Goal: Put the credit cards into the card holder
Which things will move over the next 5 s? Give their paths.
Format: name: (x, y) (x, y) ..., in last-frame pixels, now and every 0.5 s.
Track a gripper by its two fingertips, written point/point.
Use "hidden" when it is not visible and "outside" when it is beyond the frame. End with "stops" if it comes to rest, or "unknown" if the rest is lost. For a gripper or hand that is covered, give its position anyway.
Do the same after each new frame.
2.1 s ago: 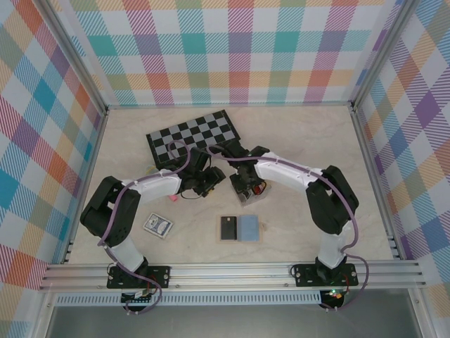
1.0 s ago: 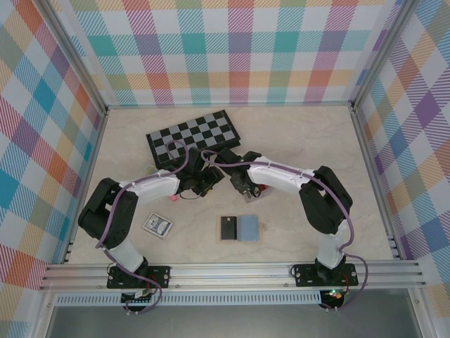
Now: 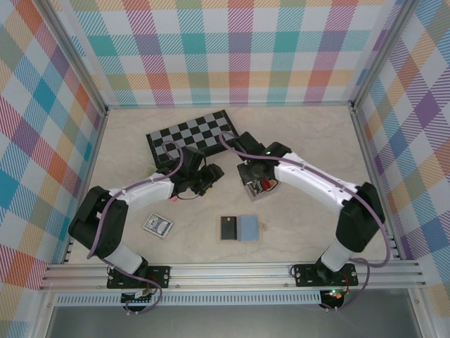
black credit card: (247, 177) (243, 166) (241, 161) (240, 161) (239, 161) (240, 161) (240, 162) (239, 165) (233, 172) (230, 179) (228, 184)
black credit card: (247, 177) (243, 166) (241, 161) (240, 161) (239, 161) (240, 161) (243, 158) (249, 161) (258, 171) (255, 175) (252, 178)
black credit card: hidden hidden hidden hidden hidden hidden (240, 162) (239, 165) (233, 172) (230, 179) (228, 184)
robot's left gripper: (211, 185)/(221, 175) (226, 167)/(233, 156) (235, 158)/(237, 154) (235, 155)/(235, 155) (235, 156)/(235, 155) (234, 157)/(235, 155) (234, 158)/(235, 156) (233, 160)/(233, 160) (225, 167)/(225, 167) (220, 178)/(220, 178) (219, 182)/(219, 182)
robot's right gripper: (252, 172)/(252, 172) (254, 159)/(254, 159) (247, 162)/(247, 162) (243, 162)/(247, 165) (241, 162)/(243, 164) (243, 161)/(245, 163) (246, 159)/(248, 162) (252, 160)/(253, 161) (262, 169)/(263, 169) (260, 173)/(260, 173) (256, 175)/(256, 175)

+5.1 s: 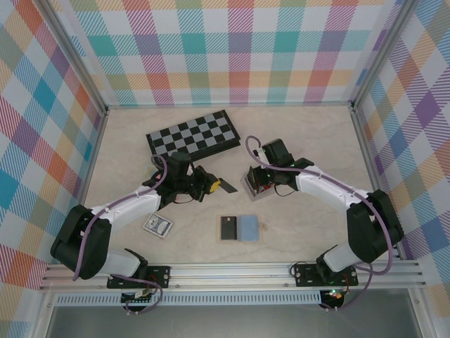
black credit card: (227, 185) (227, 185) (234, 175) (237, 169) (238, 164) (238, 163) (239, 163) (239, 166) (234, 179) (232, 183) (232, 184)
black credit card: (227, 185) (227, 185) (234, 175) (237, 169) (238, 163) (238, 162) (241, 159) (250, 158) (254, 173) (253, 179) (252, 183)
robot's left gripper: (219, 183)/(219, 183) (219, 182)/(219, 182) (226, 172)/(226, 172) (232, 163)/(232, 163) (233, 159)/(234, 158) (233, 158)/(234, 157) (234, 159)/(234, 158) (232, 162)/(232, 162) (226, 177)/(226, 177) stops
robot's right gripper: (256, 176)/(256, 176) (253, 182)/(257, 181) (251, 170)/(262, 170) (238, 171)/(245, 173) (239, 166)/(242, 167) (241, 164)/(244, 165) (245, 160)/(248, 162) (252, 159)/(253, 159) (258, 172)/(260, 172) (255, 178)/(256, 177) (253, 183)/(257, 182)

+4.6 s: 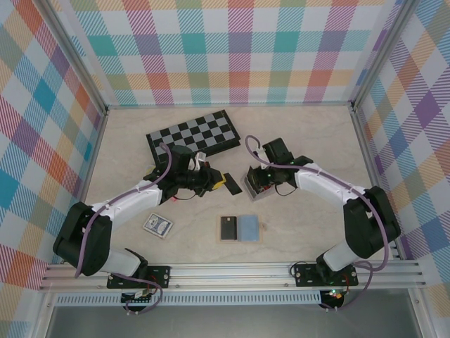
black credit card: (232, 184) (232, 184) (236, 186) (239, 185) (239, 183) (241, 178) (238, 189) (234, 205) (230, 220) (231, 222) (233, 224)
robot's left gripper: (225, 180)/(225, 180) (225, 180)/(225, 180) (229, 182)/(229, 182) (235, 180)/(235, 180) (234, 180)/(236, 178) (236, 181)/(239, 178) (236, 181)/(236, 181) (222, 218)/(222, 218) (227, 223)/(227, 223) (231, 226)/(231, 226) (229, 227)/(229, 227)
robot's right gripper: (255, 178)/(256, 178) (252, 183)/(257, 182) (248, 176)/(257, 176) (242, 182)/(249, 183) (244, 180)/(244, 180) (248, 176)/(248, 176) (252, 176)/(255, 179) (257, 217)/(272, 221) (259, 225)/(268, 226) (261, 225)/(265, 226) (261, 225)/(264, 226)

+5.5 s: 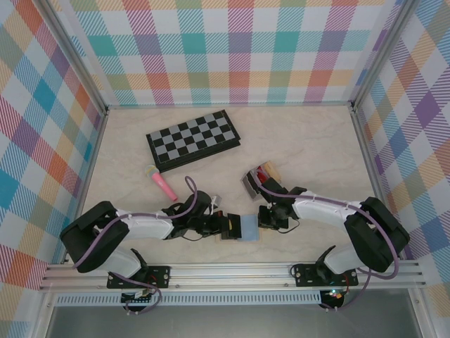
black credit card: (234, 225) (234, 227) (234, 228) (236, 228) (241, 227) (242, 228) (242, 228) (242, 228) (243, 228) (245, 228) (247, 228)
robot's left gripper: (231, 228)/(231, 228) (233, 229)/(233, 229) (232, 231)/(232, 231) (233, 230)/(233, 230) (238, 229)/(238, 229) (233, 232)/(236, 231) (235, 231)/(237, 230) (230, 228)/(234, 227) (234, 230)/(237, 230) (239, 230)/(241, 230) (241, 229)/(244, 229)

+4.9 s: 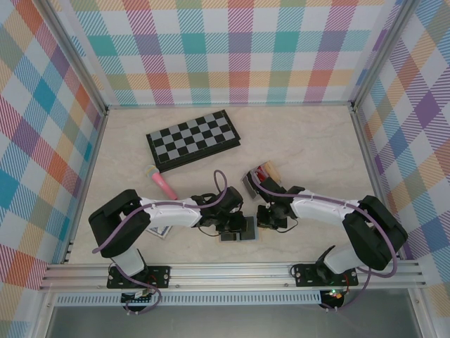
orange credit card: (271, 175) (271, 175) (271, 175) (271, 175) (271, 175) (271, 175) (271, 175) (271, 175) (270, 175) (269, 173) (265, 168)
robot's left gripper: (241, 229)/(244, 229) (235, 215)/(243, 214) (241, 188)/(250, 185) (244, 187)/(251, 185) (243, 187)/(248, 185) (243, 187)/(248, 185) (243, 187)/(248, 185) (243, 186)/(248, 185) (243, 187)/(248, 185) (243, 187)/(248, 186) (238, 185)/(247, 182)
robot's right gripper: (260, 225)/(263, 226) (268, 197)/(278, 200) (273, 175)/(286, 177) (271, 177)/(284, 179) (269, 174)/(281, 174) (269, 173)/(281, 171) (270, 172)/(280, 170) (271, 171)/(276, 170) (272, 170)/(275, 169) (272, 168)/(272, 167) (269, 164)/(269, 164)

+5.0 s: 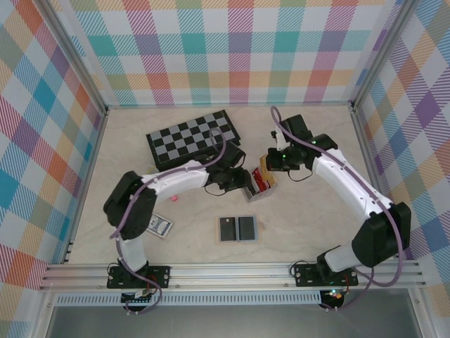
black credit card: (247, 228) (247, 228) (247, 228) (247, 228) (247, 228) (247, 228) (246, 228) (243, 226) (239, 225) (234, 226) (229, 228)
orange credit card: (265, 168) (253, 169) (248, 168) (250, 182) (252, 206) (256, 220) (258, 223) (253, 219) (246, 216) (243, 217) (249, 218)
robot's left gripper: (238, 185)/(247, 183) (239, 173)/(245, 168) (243, 169)/(243, 169) (243, 166)/(243, 166) (224, 184)/(232, 179) (203, 222)/(215, 217) (211, 227)/(221, 224) (215, 228)/(224, 225) (215, 225)/(223, 223) (214, 223)/(223, 220) (212, 222)/(222, 219)
robot's right gripper: (269, 164)/(269, 164) (257, 168)/(257, 168) (255, 166)/(255, 167) (252, 166)/(254, 168) (258, 183)/(258, 183) (263, 223)/(263, 223) (260, 222)/(260, 222) (254, 216)/(255, 216) (247, 217)/(248, 217) (246, 215)/(247, 215) (255, 216)/(255, 216)

